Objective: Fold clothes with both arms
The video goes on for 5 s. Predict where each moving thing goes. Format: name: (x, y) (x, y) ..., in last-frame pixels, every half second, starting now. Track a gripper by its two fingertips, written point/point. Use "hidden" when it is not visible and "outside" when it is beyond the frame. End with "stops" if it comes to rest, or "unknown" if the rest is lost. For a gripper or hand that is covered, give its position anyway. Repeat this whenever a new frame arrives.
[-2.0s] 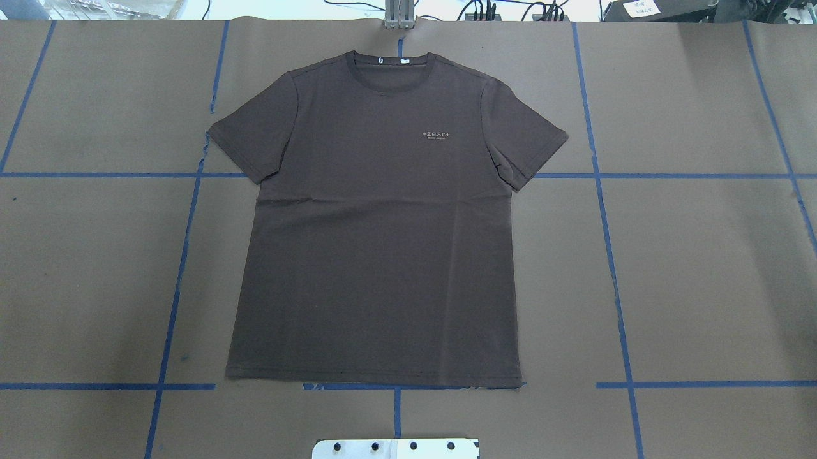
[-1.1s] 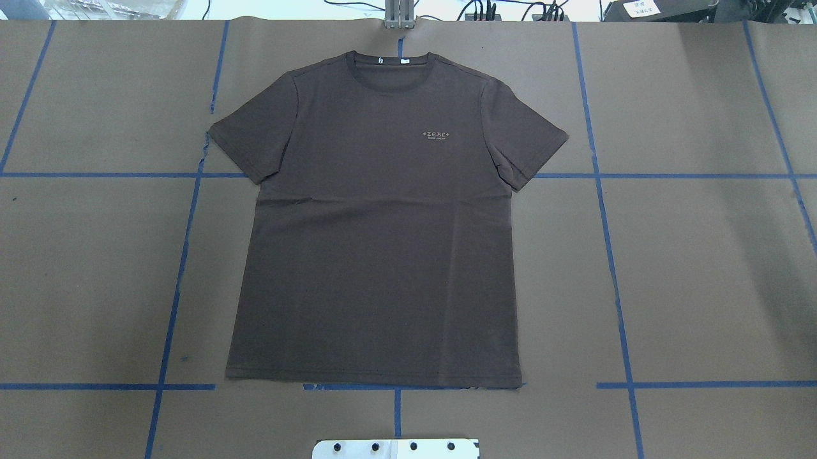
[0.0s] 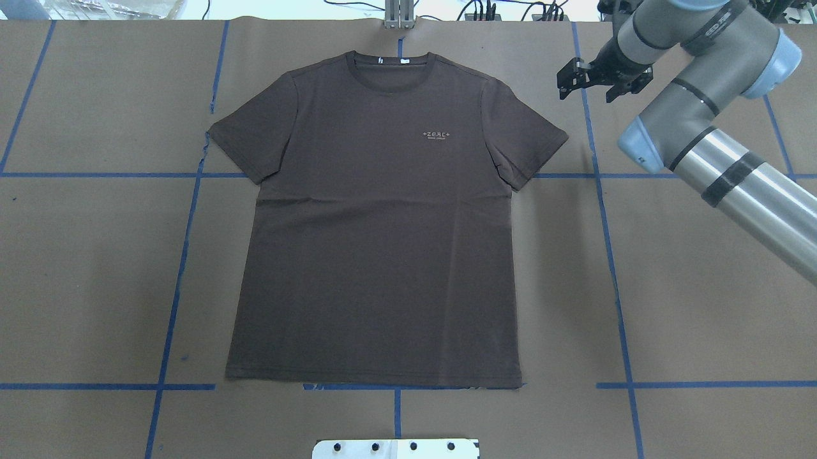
robot's left gripper: outside outside outside outside outside outside outside outside outside outside (22, 86)/(71, 88)
robot's right gripper: (562, 98)/(604, 100) (545, 121)/(585, 124) (543, 130)/(582, 134) (546, 135)/(579, 138) (549, 137)/(574, 139) (555, 135)/(555, 135) (526, 117)/(527, 117) (456, 110)/(457, 110) (436, 121)/(445, 120) (423, 119)/(460, 119) (477, 112)/(522, 116)

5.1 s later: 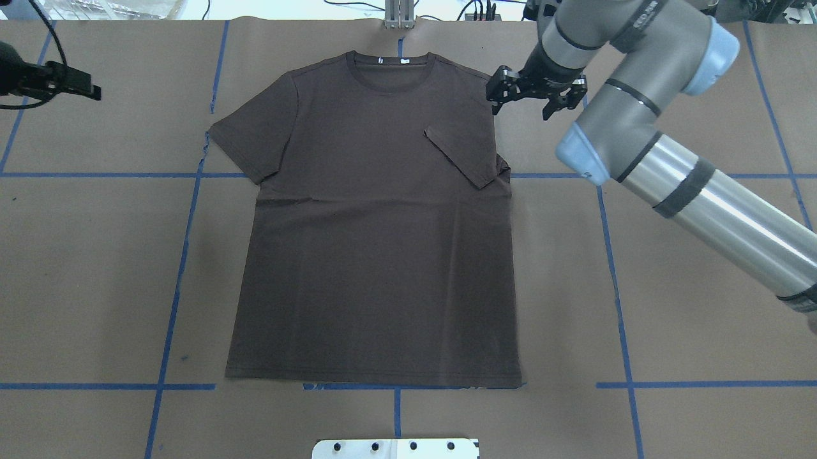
robot's left gripper: (44, 92)/(93, 93) (166, 117)/(210, 113) (189, 123)/(230, 119) (198, 128)/(238, 125) (201, 129)/(235, 127) (219, 127)/(224, 127) (240, 114)/(241, 114) (283, 102)/(285, 102) (328, 132)/(329, 131) (338, 139)/(339, 138) (331, 142)/(358, 136)
robot's right gripper: (492, 112)/(538, 116) (574, 103)/(620, 109) (578, 107)/(623, 111) stops

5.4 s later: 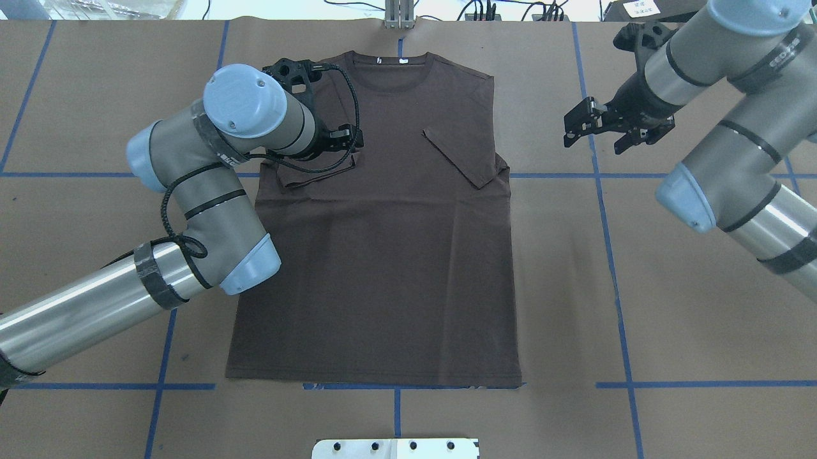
robot's left gripper: (304, 154)/(350, 148) (262, 171)/(311, 171) (250, 177)/(299, 177) (249, 177)/(299, 176) (249, 176)/(299, 176) (249, 176)/(299, 176) (249, 176)/(299, 175) (250, 176)/(300, 175) (247, 178)/(297, 177) (211, 244)/(261, 233) (214, 331)/(263, 314)
robot's right gripper: (564, 148)/(611, 154) (506, 263)/(555, 274) (489, 351)/(538, 361) (493, 367)/(542, 376) (494, 365)/(543, 374) (496, 369)/(539, 376) (501, 373)/(533, 378) (512, 376)/(520, 377) (514, 373)/(515, 373) (515, 359)/(516, 360) (515, 353)/(515, 353)

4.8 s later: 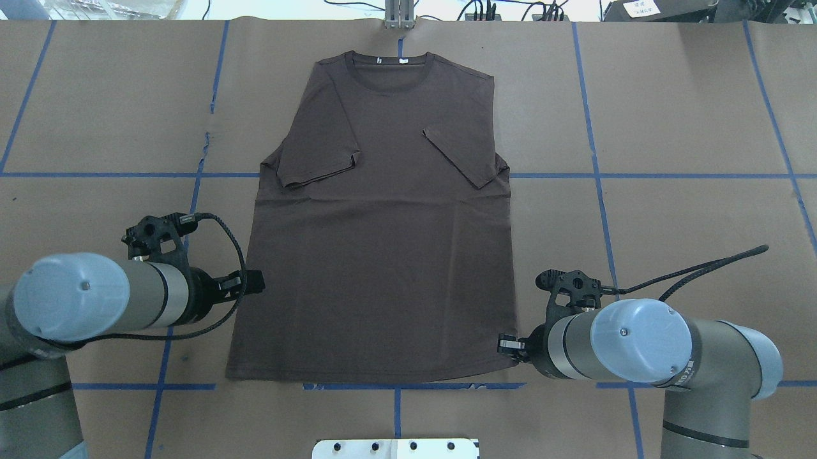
dark brown T-shirt: (383, 228) (383, 228) (383, 227) (383, 227) (383, 226) (383, 226) (387, 233) (398, 257) (411, 285) (409, 282) (405, 232)
robot's left gripper: (209, 300)/(259, 285) (218, 351)/(265, 334) (209, 362)/(256, 347) (209, 371)/(254, 357) (217, 373)/(251, 361) (235, 369)/(237, 368) (237, 374)/(239, 373) (265, 410)/(266, 410) (258, 439)/(260, 438) (271, 394)/(273, 393) (265, 266)/(266, 266)
robot's right gripper: (516, 355)/(517, 355) (513, 353)/(514, 353) (513, 350)/(515, 350) (515, 345)/(516, 346) (516, 344)/(517, 344) (517, 342)/(518, 342) (532, 339)/(532, 339) (561, 372)/(562, 373) (592, 413)/(593, 413) (572, 344)/(573, 344) (548, 217)/(549, 217)

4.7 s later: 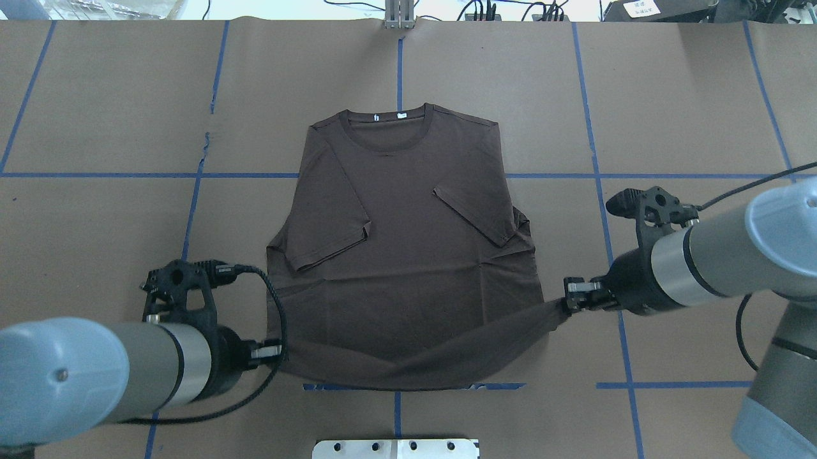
dark brown T-shirt: (407, 260) (404, 223) (403, 209) (401, 202) (399, 197) (398, 194) stops
robot's left gripper: (270, 355)/(272, 355) (263, 237)/(265, 237) (261, 179)/(262, 179) (256, 153)/(257, 152) (267, 134)/(268, 134) (267, 128)/(268, 128) (271, 124)/(272, 124) (275, 122)/(278, 121) (259, 121)/(296, 118) (257, 120)/(303, 116) (259, 120)/(305, 115)
robot's right gripper: (564, 306)/(565, 306) (543, 192)/(544, 192) (535, 146)/(536, 146) (529, 130)/(530, 130) (524, 125)/(525, 125) (522, 116)/(523, 116) (520, 110)/(520, 110) (519, 111)/(520, 111) (509, 114)/(532, 118) (495, 164)/(538, 175) (502, 222)/(545, 230)

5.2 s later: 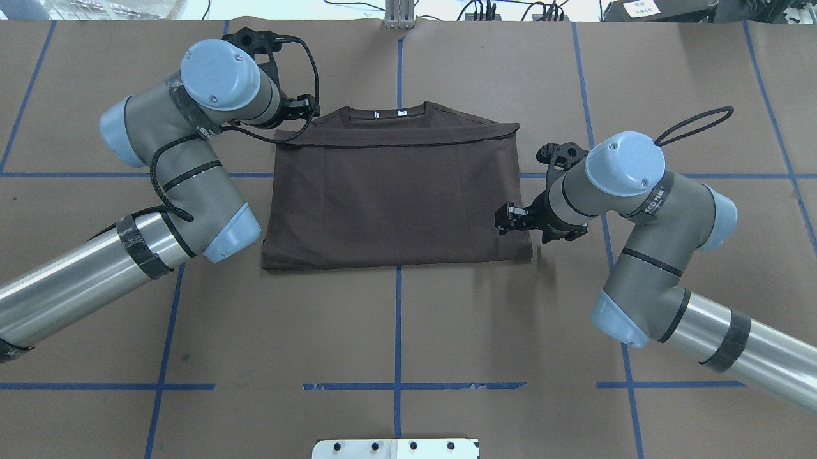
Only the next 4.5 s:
dark brown T-shirt: (397, 190) (397, 190) (412, 204) (460, 251) (485, 280) (496, 297) (507, 314) stops
robot's left gripper: (259, 120)/(306, 115) (258, 120)/(305, 115) (259, 120)/(305, 116) (261, 121)/(307, 116) (271, 129)/(318, 125) (289, 209)/(335, 197) (334, 343)/(377, 321) (344, 352)/(381, 330) (345, 341)/(380, 320) (355, 332)/(372, 321)
robot's right gripper: (502, 230)/(542, 238) (506, 243)/(532, 247) (524, 249)/(525, 249) (565, 311)/(566, 311) (622, 433)/(630, 433) (587, 396)/(633, 398) (573, 320)/(624, 329) (572, 304)/(622, 314) stops

